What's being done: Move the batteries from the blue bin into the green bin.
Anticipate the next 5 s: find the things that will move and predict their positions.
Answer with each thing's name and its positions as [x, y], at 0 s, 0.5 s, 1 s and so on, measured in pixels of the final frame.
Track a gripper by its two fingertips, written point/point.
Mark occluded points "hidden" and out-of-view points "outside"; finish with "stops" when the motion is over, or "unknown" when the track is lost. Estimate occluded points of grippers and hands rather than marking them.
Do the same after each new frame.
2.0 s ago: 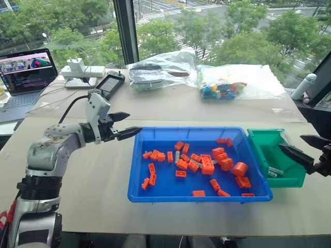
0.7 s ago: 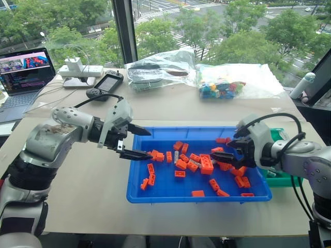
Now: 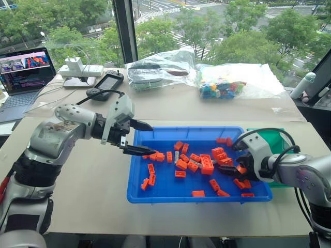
grey battery: [216, 161] hidden hidden hidden [215, 158] [215, 158] [216, 161] [223, 153] [268, 128] [281, 144] [273, 151]
orange brick cluster: [222, 159] [206, 165] [186, 174] [166, 182] stops
left gripper: [154, 130]/[156, 152] [153, 130]/[156, 152] [153, 131]/[156, 153] [153, 131]/[155, 154] [156, 132]/[158, 154] [157, 132]/[160, 155] [155, 133]/[158, 156] [162, 132]/[164, 154] [174, 131]/[173, 153] [171, 132]/[170, 154] [167, 133]/[167, 156]
right gripper: [231, 148]/[217, 167] [219, 153]/[208, 173] [203, 160]/[193, 180] [187, 166]/[178, 187] [216, 145]/[206, 164] [223, 145]/[217, 163] [216, 155]/[212, 166] [228, 152]/[225, 157] [274, 129]/[270, 134] [284, 142]/[278, 148] [262, 128]/[252, 142]

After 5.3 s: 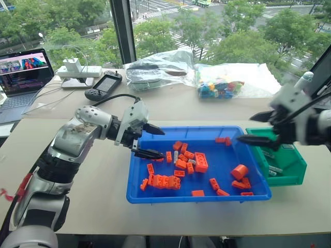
grey battery: [194, 163] [195, 162] [196, 161] [197, 161] [197, 161] [200, 161] [209, 163] [218, 165] [219, 169] stops
large orange brick: [202, 162] [201, 161] [200, 160] [199, 159] [198, 159] [204, 160] [220, 163] [236, 167] [238, 185] stops
right gripper: [249, 119]/[236, 138] [221, 143]/[212, 157] [214, 152]/[209, 161] [210, 157]/[207, 160] [201, 155]/[198, 164] [205, 158]/[201, 166] [222, 163]/[217, 170] [238, 168]/[233, 174] [234, 165]/[229, 179] [223, 154]/[216, 174] [219, 162]/[214, 173]

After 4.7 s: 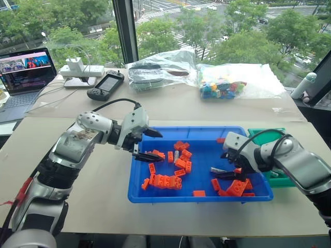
grey battery: [218, 171] [216, 168] [255, 122] hidden hidden hidden hidden [268, 152] hidden hidden [265, 150]
small orange brick: [180, 164] [180, 164] [180, 164] [180, 164] [180, 164] [180, 164] [180, 164] [182, 161] [200, 169] stops
left gripper: [163, 137]/[163, 159] [163, 137]/[163, 159] [167, 135]/[168, 157] [165, 134]/[166, 156] [161, 132]/[164, 154] [156, 131]/[160, 152] [155, 133]/[159, 154] [156, 133]/[160, 154] [157, 133]/[161, 155] [157, 133]/[161, 155] [153, 137]/[156, 159]
right gripper: [220, 157]/[214, 175] [218, 165]/[214, 171] [259, 120]/[254, 126] [252, 130]/[246, 139] [218, 138]/[212, 153] [188, 144]/[179, 163] [183, 149]/[175, 165] [182, 156]/[176, 164] [208, 150]/[202, 166] [182, 145]/[173, 163] [177, 147]/[170, 164]

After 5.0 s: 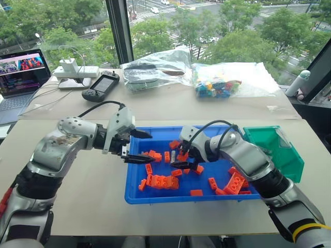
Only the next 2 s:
grey battery: hidden [266, 157] [266, 157] [274, 160] [272, 162]
grey battery: [265, 150] [265, 150] [265, 150] [272, 153] [267, 150]
grey battery: [173, 157] [173, 157] [173, 157] [250, 123] [272, 157]
left gripper: [153, 137]/[156, 159] [151, 136]/[154, 159] [152, 134]/[156, 156] [168, 129]/[171, 151] [171, 129]/[174, 150]
right gripper: [177, 147]/[170, 164] [175, 148]/[168, 165] [174, 149]/[170, 163] [253, 117]/[240, 130] [296, 142]/[274, 153]

